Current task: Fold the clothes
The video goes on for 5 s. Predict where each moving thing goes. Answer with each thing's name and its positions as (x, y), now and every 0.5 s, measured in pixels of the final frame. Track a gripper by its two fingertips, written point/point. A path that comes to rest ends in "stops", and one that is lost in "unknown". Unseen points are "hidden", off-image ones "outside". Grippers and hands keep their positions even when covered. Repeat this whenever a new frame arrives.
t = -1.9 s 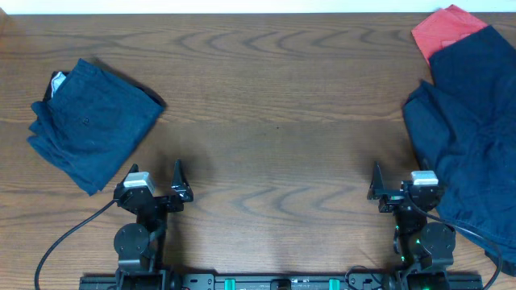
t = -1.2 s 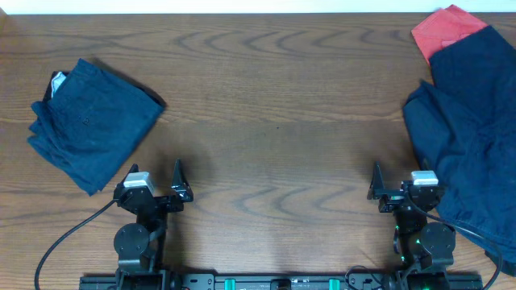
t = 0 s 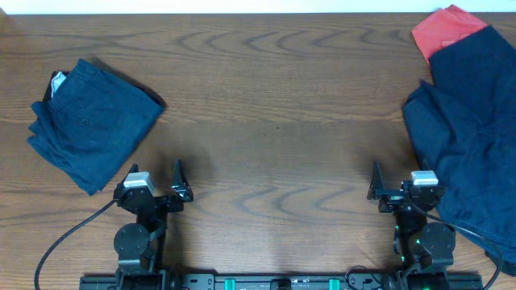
navy blue shorts: (476, 143) (476, 143) (476, 143) (476, 143) (472, 143) (359, 106) (337, 110) (332, 112) (321, 115) (262, 121) (247, 123)
robot's left gripper: (138, 165)/(179, 161) (146, 170)/(186, 168) (146, 164)/(186, 159) (150, 168)/(189, 162) (150, 168)/(189, 162) (150, 165)/(189, 159) (164, 151)/(201, 145) (242, 178)/(269, 170) (258, 202)/(259, 202) (138, 85)/(162, 73) (185, 179)/(219, 166)
robot's right gripper: (376, 162)/(421, 160) (376, 163)/(421, 162) (374, 149)/(418, 147) (398, 140)/(436, 142) (416, 147)/(416, 147) (304, 82)/(317, 75) (376, 96)/(421, 102) (438, 127)/(482, 145) (434, 129)/(479, 146) (424, 129)/(467, 145) (423, 131)/(466, 147)

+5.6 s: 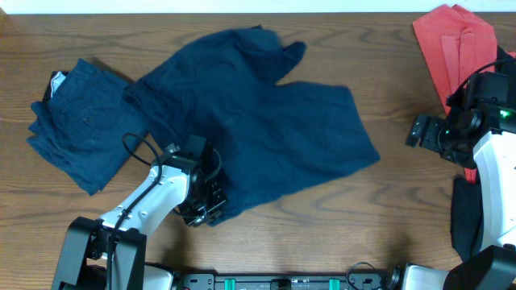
navy blue shorts: (244, 124) (244, 129) (245, 132) (245, 135) (245, 135) (245, 135) (245, 135) (245, 135) (250, 133) (272, 132) (287, 144)
robot's left gripper: (218, 216)/(219, 216) (212, 237)/(213, 236) (210, 234)/(211, 234) (188, 234)/(219, 224) (195, 240)/(223, 220) (217, 241)/(230, 222) (226, 229)/(226, 228) (225, 233)/(226, 232) (228, 217)/(229, 217) (241, 211)/(242, 211) (204, 166)/(205, 166)
robot's right gripper: (408, 138)/(449, 154) (361, 174)/(386, 189) (363, 179)/(364, 180) (366, 184)/(368, 186) (367, 188)/(379, 200) (367, 190)/(379, 203) (369, 196)/(381, 210) (361, 184)/(367, 191) (380, 166)/(380, 166) (426, 142)/(426, 142) (428, 77)/(428, 77)

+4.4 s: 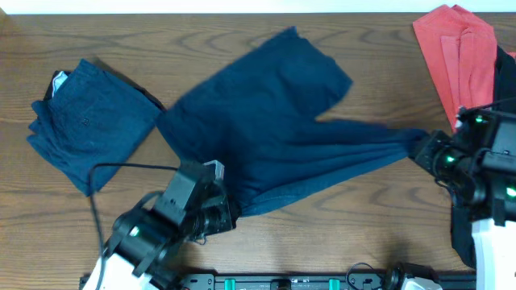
navy blue shorts: (269, 130) (290, 142) (266, 158) (266, 158) (266, 158) (266, 158) (266, 158) (266, 158) (266, 158) (266, 158) (267, 150)
robot's left gripper: (240, 210)/(241, 210) (210, 175)/(210, 175) (181, 138)/(181, 137) (182, 137)/(182, 136) (184, 140)/(185, 140) stops
robot's right gripper: (419, 144)/(419, 144) (436, 88)/(436, 88) (356, 69)/(361, 69) (341, 119)/(359, 120) (321, 126)/(339, 136) (327, 128)/(346, 139) (324, 131)/(328, 133) (332, 106)/(332, 106) (335, 113)/(351, 118) (330, 128)/(341, 132) (332, 131)/(332, 131)

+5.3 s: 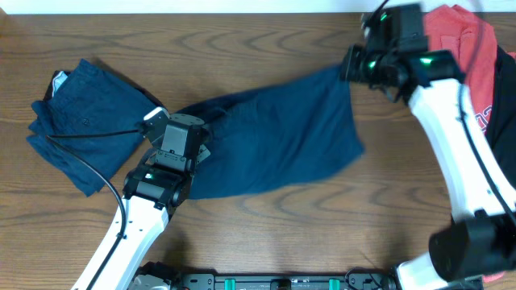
navy blue shorts: (268, 137) (262, 132) (257, 126) (252, 121) (262, 126) (273, 133) (284, 145) (286, 144) (295, 141) (285, 153) (273, 162)
robot's left gripper: (184, 140)/(185, 139) (176, 123)/(177, 122) (175, 120)/(176, 120) (153, 98)/(160, 91) (188, 134)/(196, 130) (200, 170)/(207, 166) (181, 164)/(213, 150) (182, 191)/(213, 172) (216, 174)/(217, 173) (205, 163)/(206, 162) (210, 146)/(211, 146)
robot's right gripper: (344, 61)/(344, 61) (330, 46)/(330, 46) (301, 22)/(301, 22) (311, 66)/(319, 66) (326, 109)/(333, 109) (364, 142)/(366, 143) (375, 151)/(382, 152) (366, 117)/(387, 119) (362, 119)/(363, 119) (297, 144)/(297, 144) (235, 189)/(235, 189)

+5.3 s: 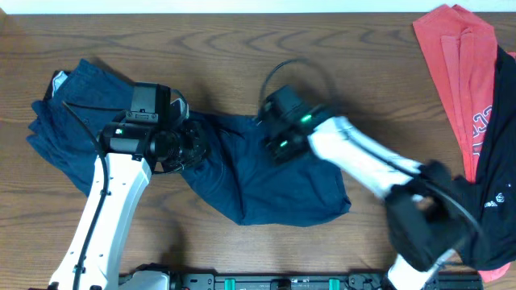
navy blue shorts: (266, 168) (280, 168) (303, 169) (313, 171) (312, 172) (314, 180) (316, 188) (329, 178) (329, 178) (321, 173) (314, 167)
robot's left gripper: (209, 149)/(209, 149) (235, 147)/(236, 147) (298, 153)/(299, 153) (323, 161)/(339, 163) (267, 122)/(283, 121) (260, 135)/(275, 132) (270, 179)/(281, 178) (270, 147)/(289, 146) (272, 103)/(286, 103) (270, 138)/(276, 138) (252, 182)/(253, 182)
robot's right gripper: (270, 155)/(274, 154) (332, 165)/(332, 165) (333, 168)/(333, 168) (342, 183)/(345, 183) (367, 128)/(374, 129) (331, 191)/(335, 191) (339, 220)/(345, 221) (353, 190)/(362, 193) (347, 176)/(359, 180) (334, 209)/(347, 213) (334, 168)/(345, 172)

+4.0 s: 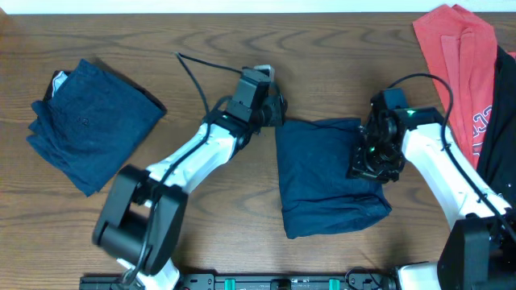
navy blue shorts: (329, 178) (321, 173) (314, 167) (309, 165) (309, 165) (319, 173) (201, 112) (128, 101) (108, 115) (100, 118) (96, 118)
robot's left gripper: (272, 103)/(286, 103) (270, 138)/(276, 138) (252, 182)/(253, 182) (236, 140)/(269, 138) (256, 126)/(285, 128) (296, 147)/(297, 147) (206, 83)/(207, 83) (70, 93)/(71, 92) (30, 125)/(51, 98) (78, 101)/(106, 78) (182, 131)/(218, 127)
robot's right gripper: (347, 176)/(359, 180) (334, 209)/(347, 213) (334, 168)/(345, 172) (336, 138)/(358, 142) (345, 139)/(372, 143) (347, 144)/(373, 147) (349, 145)/(376, 148) (351, 148)/(377, 150) (351, 150)/(377, 153) (341, 129)/(382, 133) (342, 119)/(384, 116)

